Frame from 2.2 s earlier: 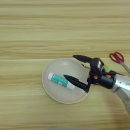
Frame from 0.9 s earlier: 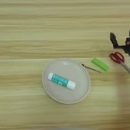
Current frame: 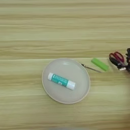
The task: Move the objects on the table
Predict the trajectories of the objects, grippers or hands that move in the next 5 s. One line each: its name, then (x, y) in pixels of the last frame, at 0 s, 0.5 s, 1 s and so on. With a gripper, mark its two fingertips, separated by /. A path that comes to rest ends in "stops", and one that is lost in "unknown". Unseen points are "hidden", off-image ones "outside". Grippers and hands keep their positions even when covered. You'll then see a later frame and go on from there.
red-handled scissors: (122, 63) (122, 63) (122, 63) (121, 63) (120, 58) (116, 57) (110, 59) (103, 62) (104, 69) (108, 77) (109, 84)
black robot gripper: (109, 57)/(126, 54) (108, 59)/(124, 55) (108, 59)/(122, 56) (108, 58)/(121, 56) (107, 53)/(120, 51) (103, 52)/(115, 48) (98, 56)/(108, 50) (92, 60)/(101, 51) (92, 67)/(101, 57) (95, 76)/(103, 65) (96, 85)/(103, 73)

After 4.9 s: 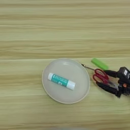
red-handled scissors: (109, 82) (110, 89) stops
green rectangular block: (100, 65) (100, 65) (100, 65) (100, 65) (100, 65) (100, 65) (100, 65) (101, 63) (102, 62) (102, 62) (101, 59)
black robot gripper: (96, 82)/(103, 71) (96, 92)/(102, 78) (96, 94)/(102, 77) (97, 89)/(104, 72) (98, 78)/(108, 64) (99, 68)/(112, 57) (97, 68)/(110, 59) (98, 65)/(108, 59) (100, 65)/(106, 61) (101, 65)/(106, 62) (100, 63)/(105, 59)

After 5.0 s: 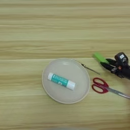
green rectangular block: (101, 59) (94, 56) (85, 63) (76, 72) (72, 75) (72, 76) stops
teal and white glue stick: (62, 81) (62, 81) (62, 81) (62, 81) (61, 82) (61, 84) stops
black robot gripper: (100, 63)/(105, 59) (93, 60)/(98, 55) (85, 68)/(89, 62) (76, 77)/(80, 71) (72, 80)/(75, 73) (73, 74)/(79, 63) (85, 55)/(96, 42) (96, 50)/(109, 36) (105, 54)/(117, 39) (109, 66)/(119, 50) (111, 83)/(118, 65)

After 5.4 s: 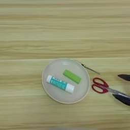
red-handled scissors: (109, 89) (109, 89) (109, 89) (109, 89) (109, 89) (109, 89) (108, 88) (108, 86) (109, 86) (108, 83) (108, 80)
black robot gripper: (112, 94)/(118, 76) (110, 96)/(115, 77) (107, 97)/(111, 78) (107, 96)/(110, 80) (107, 94)/(109, 83) (107, 92)/(108, 86) (107, 90)/(108, 86) (108, 88)/(109, 84) (108, 88)/(109, 84) (107, 85)/(108, 82) (107, 82)/(108, 78)

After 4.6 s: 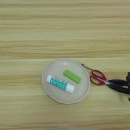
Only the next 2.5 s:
red-handled scissors: (107, 83) (108, 79) (106, 67) (95, 64) (95, 65) (94, 64)
black robot gripper: (107, 85)/(108, 81) (108, 81)/(109, 77) (105, 69)/(106, 66) (94, 66)/(96, 63) (94, 66)/(95, 63) (93, 65)/(94, 62)

